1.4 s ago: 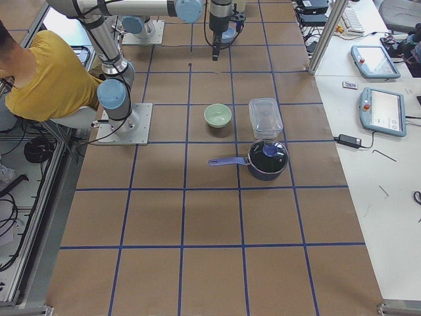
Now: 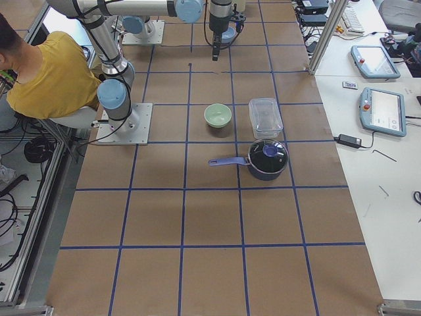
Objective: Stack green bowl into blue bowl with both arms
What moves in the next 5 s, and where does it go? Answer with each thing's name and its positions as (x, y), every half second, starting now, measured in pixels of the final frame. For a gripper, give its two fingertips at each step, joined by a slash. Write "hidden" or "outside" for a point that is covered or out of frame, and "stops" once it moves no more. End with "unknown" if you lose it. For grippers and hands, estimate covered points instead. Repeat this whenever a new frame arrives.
green bowl: (218, 115) (218, 115) (218, 115) (218, 115) (218, 115) (218, 115) (218, 115) (218, 115) (221, 114) (227, 112) (233, 109)
blue bowl: (225, 35) (225, 35) hidden hidden (232, 39) (234, 48) (236, 62) (236, 67) stops
robot's left gripper: outside outside/(227, 7) (224, 18)/(223, 25) (224, 29)/(224, 32) (228, 33)/(228, 33) (235, 44)/(236, 44) (234, 60)/(234, 60) (234, 58)/(235, 61) (234, 36)/(235, 42) (230, 10)/(229, 16) outside/(225, 3)
robot's right gripper: (216, 48)/(215, 60) (217, 51)/(215, 63) (218, 64)/(217, 76) (222, 78)/(223, 90) (220, 92)/(223, 105) (217, 100)/(220, 113) (216, 102)/(219, 114) (214, 104)/(218, 116) (217, 106)/(221, 116) (221, 111)/(221, 111) (229, 102)/(229, 103)

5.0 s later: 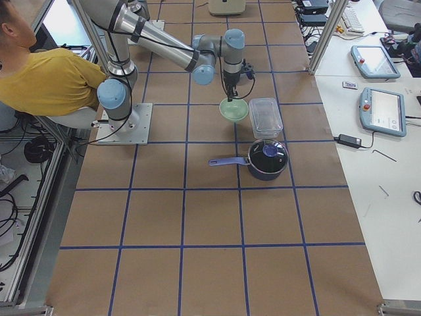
green bowl: (234, 109) (234, 94) (235, 78) (236, 64) (237, 63) (238, 62) (237, 63) stops
robot's left gripper: outside/(225, 3) outside stops
robot's right gripper: (230, 100)/(230, 101) (238, 79)/(239, 79) (239, 63)/(238, 64) (241, 56)/(240, 57) (245, 54)/(245, 54) (244, 55)/(244, 55) (242, 55)/(241, 56) (244, 52)/(241, 57) (248, 45)/(244, 54) (251, 44)/(250, 54) (242, 55)/(243, 66)

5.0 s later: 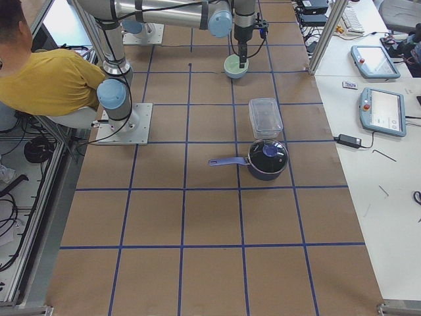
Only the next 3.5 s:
robot's right gripper: (241, 56)/(242, 68) (232, 54)/(232, 67) (226, 51)/(226, 63) (225, 47)/(225, 60) stops

